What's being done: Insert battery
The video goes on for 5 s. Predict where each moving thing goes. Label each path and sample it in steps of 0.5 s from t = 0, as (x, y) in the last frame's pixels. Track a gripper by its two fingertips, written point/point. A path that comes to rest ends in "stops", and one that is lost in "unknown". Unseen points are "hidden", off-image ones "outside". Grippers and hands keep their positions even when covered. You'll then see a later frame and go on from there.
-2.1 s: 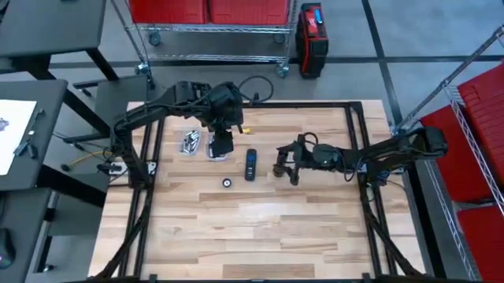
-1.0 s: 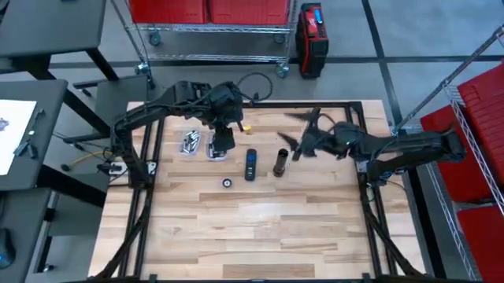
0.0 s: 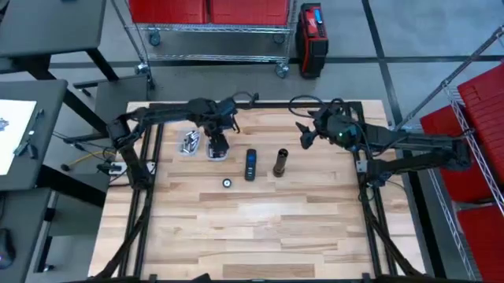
black flashlight body: (280, 163) (280, 163) (280, 163) (280, 163) (280, 163) (280, 163) (280, 163) (280, 163) (281, 152) (282, 139) (277, 130)
black and silver battery: hidden hidden hidden hidden hidden (239, 114) (254, 112) (256, 111) (259, 104) (263, 96) (271, 94)
left gripper: (214, 145)/(223, 139) (215, 145)/(222, 140) (215, 146)/(221, 141) (216, 147)/(220, 142) (226, 132)/(230, 127) (237, 116)/(240, 112) (253, 115)/(255, 111) (256, 115)/(257, 110) (259, 108)/(260, 102) (264, 100)/(264, 94) (272, 99)/(272, 93)
right gripper: (303, 142)/(295, 122) (303, 142)/(295, 122) (303, 142)/(295, 122) (303, 142)/(295, 123) (305, 143)/(304, 127) (306, 143)/(313, 130) (298, 163)/(303, 150) (287, 169)/(291, 156) (282, 158)/(285, 146) (278, 144)/(282, 133) (271, 135)/(273, 124)

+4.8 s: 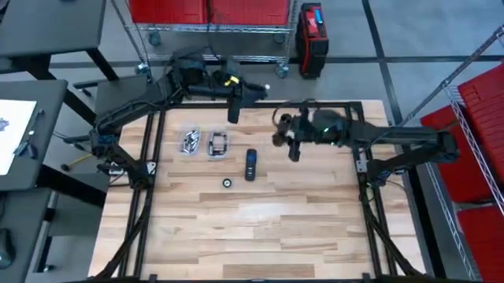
black flashlight body: (282, 130) (269, 129) (269, 130) (268, 129) (267, 129) (267, 130) (268, 132) (270, 134) (273, 136) (273, 135) (270, 128)
black and silver battery: (265, 90) (279, 101) (280, 105) (280, 106) (280, 106) (281, 109) (283, 113) (281, 117) (278, 121) (275, 119) (273, 106)
left gripper: (266, 95)/(266, 89) (280, 105)/(280, 99) (280, 108)/(281, 102) (280, 110)/(282, 104) (280, 110)/(282, 104) (281, 113)/(283, 107) (282, 117)/(285, 111) (280, 121)/(282, 113) (276, 126)/(279, 116) (274, 123)/(276, 113) (273, 111)/(274, 102)
right gripper: (276, 135)/(280, 125) (262, 134)/(263, 123) (261, 135)/(261, 123) (260, 134)/(261, 123) (259, 134)/(261, 123) (260, 136)/(261, 124) (260, 138)/(262, 126) (262, 140)/(264, 128) (264, 143)/(265, 131) (264, 142)/(265, 129) (260, 134)/(262, 122)

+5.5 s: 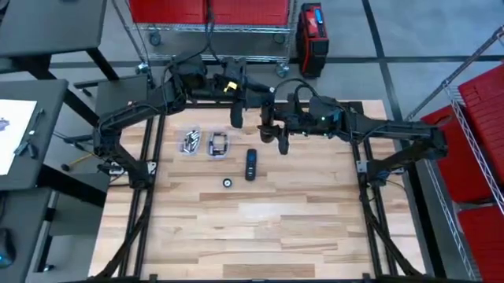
black flashlight body: (267, 122) (268, 109) (269, 101) (270, 99) (274, 100) (277, 101) (277, 89) (274, 97) (271, 109) (278, 121) (286, 133)
black and silver battery: (271, 94) (266, 83) (264, 73) hidden hidden hidden hidden hidden hidden hidden hidden
left gripper: (272, 99)/(272, 91) (265, 86)/(265, 79) (265, 77)/(263, 70) (266, 73)/(265, 64) (259, 74)/(258, 63) (252, 75)/(251, 61) (270, 87)/(270, 66) (274, 97)/(276, 79) (274, 106)/(279, 92) (282, 119)/(288, 110) (292, 133)/(299, 128)
right gripper: (257, 127)/(260, 116) (257, 116)/(262, 105) (257, 109)/(263, 97) (259, 106)/(266, 95) (264, 108)/(270, 96) (269, 110)/(273, 97) (267, 98)/(273, 85) (280, 100)/(286, 83) (297, 106)/(302, 85) (307, 108)/(312, 86) (316, 109)/(321, 88)

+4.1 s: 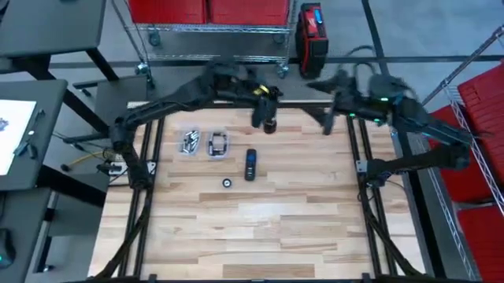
black flashlight body: (271, 112) (279, 124) (288, 136) (294, 144) stops
left gripper: (274, 108)/(280, 95) (284, 122)/(290, 113) (293, 136)/(301, 131) (298, 144)/(308, 142) (296, 145)/(308, 144) (302, 140)/(308, 131) (306, 129)/(304, 113) (280, 115)/(276, 99) (246, 111)/(242, 96) (208, 129)/(214, 119) (208, 141)/(213, 130)
right gripper: (300, 107)/(306, 85) (309, 108)/(314, 87) (318, 109)/(323, 89) (323, 109)/(328, 90) (323, 109)/(328, 90) (323, 109)/(328, 90) (323, 109)/(328, 89) (318, 109)/(324, 90) (311, 110)/(318, 92) (312, 108)/(320, 90) (315, 116)/(325, 101)

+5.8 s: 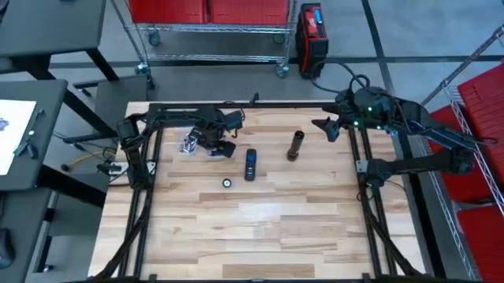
black flashlight body: (295, 146) (295, 146) (295, 146) (295, 146) (295, 146) (295, 146) (295, 146) (295, 146) (295, 146) (292, 144) (284, 138)
left gripper: (206, 150)/(216, 141) (206, 150)/(215, 142) (206, 150)/(212, 145) (209, 150)/(214, 145) (210, 144)/(216, 140) (224, 122)/(230, 118) (219, 111)/(225, 107) (218, 108)/(224, 105) (218, 109)/(224, 105) (228, 106)/(233, 101) (252, 95)/(255, 90)
right gripper: (311, 121)/(321, 108) (310, 123)/(320, 110) (310, 127)/(320, 113) (310, 127)/(320, 113) (328, 128)/(336, 113) (310, 148)/(317, 137) (304, 155)/(311, 143) (297, 157)/(304, 143) (290, 152)/(296, 139) (283, 148)/(287, 138) (275, 144)/(279, 134)

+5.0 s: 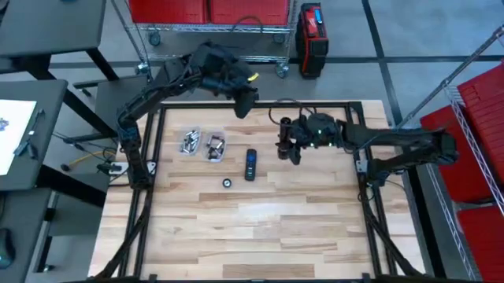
black flashlight body: (284, 138) (281, 119) (275, 130) (275, 127) (274, 127) (274, 127) (274, 128) (279, 128) (279, 139) (279, 150) (280, 154)
black and silver battery: hidden (280, 82) (292, 99) (289, 97) (289, 97) (289, 99) hidden (175, 116) (194, 126) (214, 135) (231, 136)
left gripper: (252, 95)/(255, 90) (283, 88)/(283, 80) (293, 104)/(294, 97) (291, 102)/(292, 95) (291, 102)/(293, 95) (291, 105)/(295, 96) (291, 110)/(292, 94) (275, 105)/(274, 91) (254, 111)/(257, 99) (233, 117)/(239, 106) (228, 119)/(235, 108)
right gripper: (275, 144)/(279, 134) (269, 124)/(273, 114) (264, 134)/(268, 124) (264, 131)/(268, 121) (264, 131)/(268, 121) (264, 131)/(268, 121) (264, 132)/(268, 122) (269, 133)/(272, 123) (270, 144)/(272, 134) (270, 154)/(273, 144) (270, 159)/(274, 147)

